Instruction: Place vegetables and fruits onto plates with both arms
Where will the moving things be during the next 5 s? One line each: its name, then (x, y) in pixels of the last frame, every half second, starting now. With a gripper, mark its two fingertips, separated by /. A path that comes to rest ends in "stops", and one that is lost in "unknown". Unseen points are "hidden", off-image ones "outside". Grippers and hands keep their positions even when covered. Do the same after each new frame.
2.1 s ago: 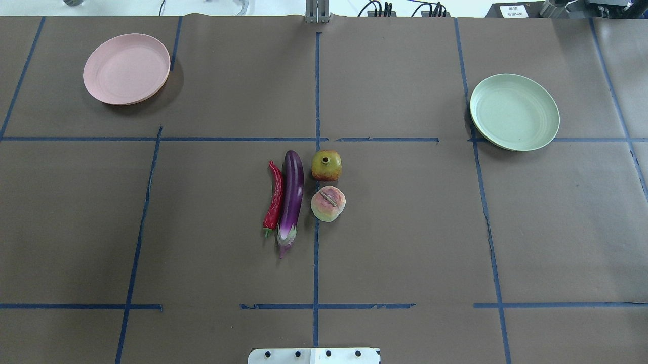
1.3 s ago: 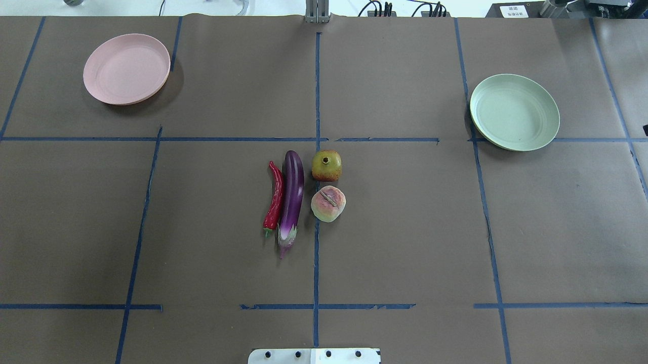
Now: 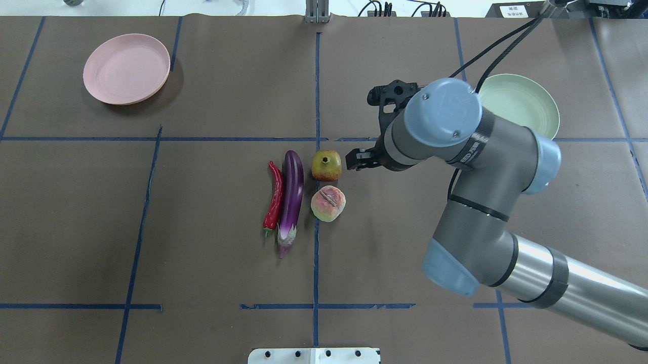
pink and green peach: (328, 203) (328, 203) (328, 203) (329, 203) (329, 204) (359, 183) (417, 143) (481, 116) (516, 116) (517, 118) hidden
robot's right gripper: (359, 166)/(399, 160) (325, 185)/(364, 179) (311, 194)/(350, 188) (312, 199)/(349, 193) (313, 203)/(349, 197) (316, 195)/(349, 190) (369, 147)/(404, 140) (471, 116)/(500, 103) (501, 120)/(525, 107) (501, 110)/(531, 95) (438, 91)/(474, 82)

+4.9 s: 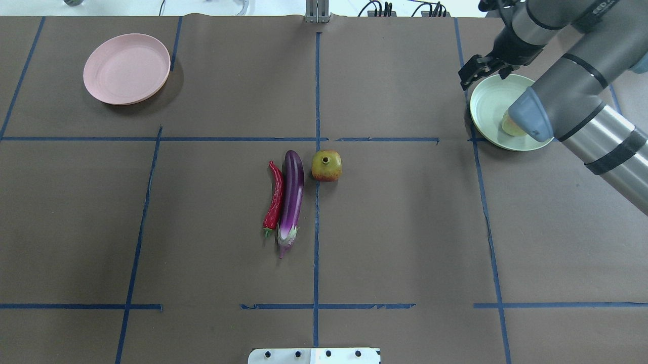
yellow-red pomegranate: (326, 166) (326, 166) (326, 166) (326, 164) (325, 161) (343, 131) (415, 97) (491, 90) (502, 94) stops
robot's right gripper: (461, 88)/(496, 78) (340, 125)/(378, 120) (301, 149)/(339, 144) (305, 163)/(342, 158) (310, 169)/(344, 163) (320, 133)/(349, 130) (420, 92)/(446, 83) (495, 92)/(518, 80) (501, 88)/(531, 73) (545, 67)/(579, 55) (644, 95)/outside

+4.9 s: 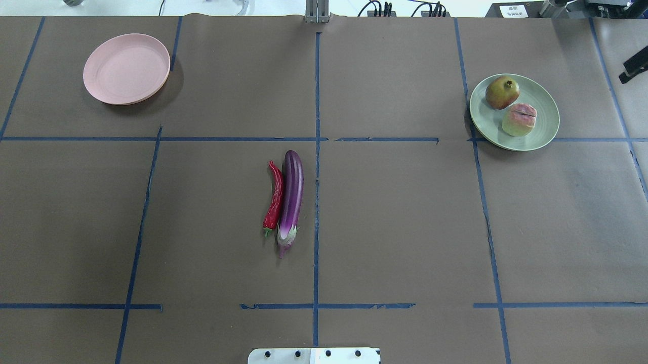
purple eggplant: (292, 199) (292, 199) (292, 199) (292, 199) (292, 199) (292, 199) (292, 199) (296, 198) (294, 184) (240, 125) (168, 77)
robot's left gripper: outside outside (46, 108)/(80, 118) (188, 155)/(225, 162) (270, 169)/(308, 170) (285, 172)/(322, 172) (285, 175)/(318, 176) (294, 177)/(308, 178) (297, 164)/(310, 164) (254, 105)/(267, 104) (154, 47)/(168, 49)
robot's right gripper: (624, 82)/outside outside outside stops

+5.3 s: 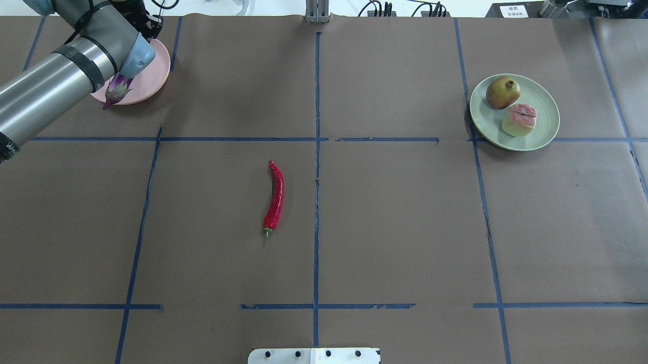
purple eggplant: (131, 66) (144, 71) stops
red chili pepper: (275, 198) (275, 198) (275, 198) (275, 198) (275, 198) (275, 198) (267, 190) (199, 124) (130, 57) (122, 54) (122, 58)
robot's left gripper: (136, 44)/(149, 46) (139, 48)/(162, 52) (142, 40)/(179, 45) (184, 97)/(223, 98) (240, 181)/(278, 185) (253, 215)/(288, 222) (267, 220)/(279, 222) (239, 162)/(250, 162) (140, 73)/(152, 73) (111, 56)/(130, 60) (77, 50)/(114, 59)

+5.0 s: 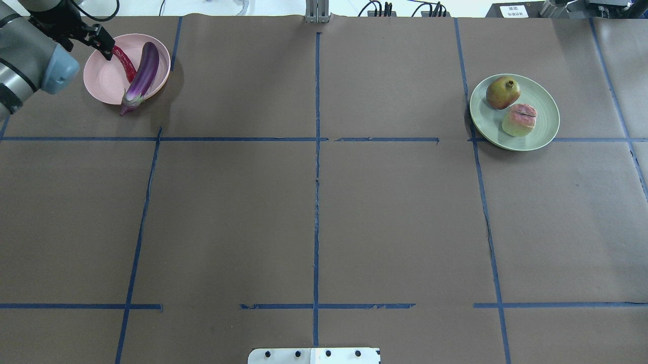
robot's left gripper: (72, 51)/(109, 59) outside/(22, 76) outside outside outside outside stops

